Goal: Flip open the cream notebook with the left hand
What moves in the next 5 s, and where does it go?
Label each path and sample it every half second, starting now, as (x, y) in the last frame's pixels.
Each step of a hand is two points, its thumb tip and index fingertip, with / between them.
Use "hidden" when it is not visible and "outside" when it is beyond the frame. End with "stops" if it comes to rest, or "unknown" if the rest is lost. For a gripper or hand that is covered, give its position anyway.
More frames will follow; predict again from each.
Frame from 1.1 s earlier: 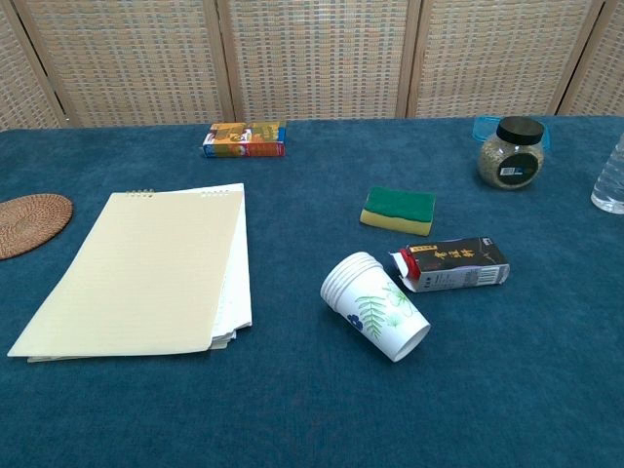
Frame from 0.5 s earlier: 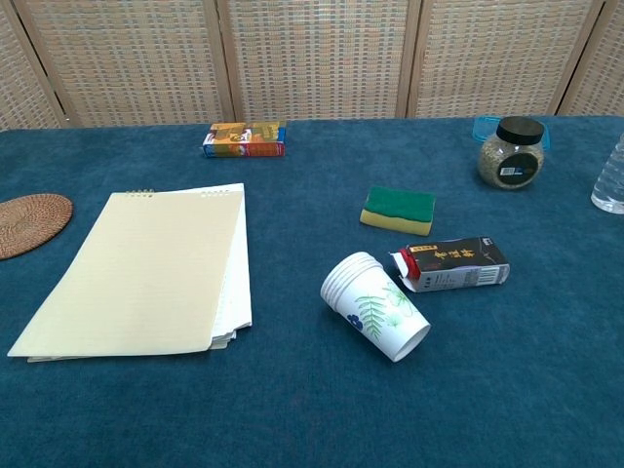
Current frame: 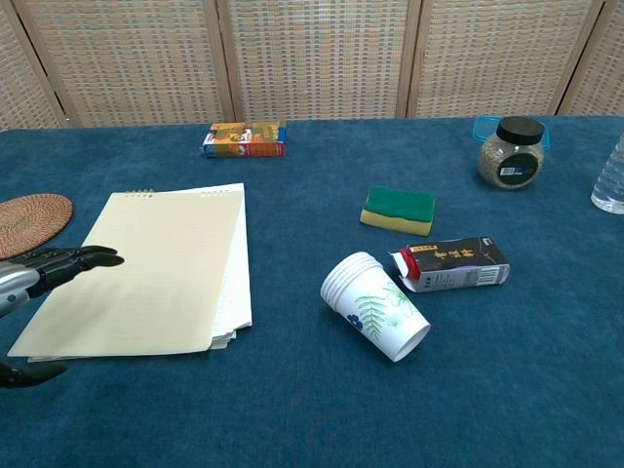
cream spiral notebook: (148, 273) (148, 273) (148, 272) (150, 267) (153, 263) (157, 260) (159, 263) (158, 271) (139, 323) (123, 345) (124, 301)
left robot hand: (66, 368)/(123, 260) (67, 368)/(121, 265) (66, 360)/(116, 264) (67, 342)/(114, 256) (72, 324)/(119, 246) (83, 313)/(132, 234) (94, 301)/(127, 245) (100, 293)/(110, 279) (47, 359)/(50, 344) (0, 421)/(0, 400) outside

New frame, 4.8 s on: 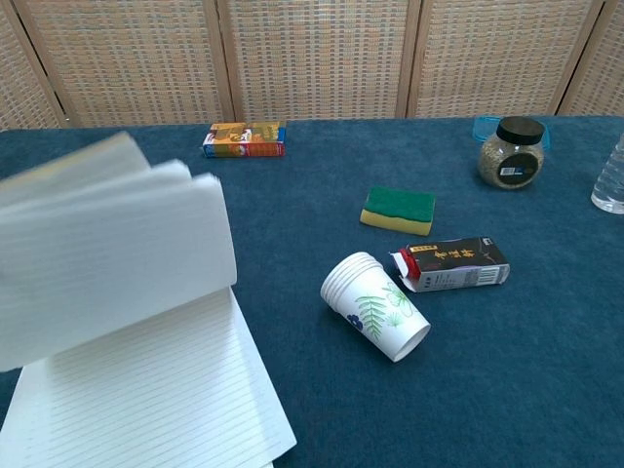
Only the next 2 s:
cream spiral notebook: (121, 319) (128, 273) (125, 271) (133, 296) (135, 302)

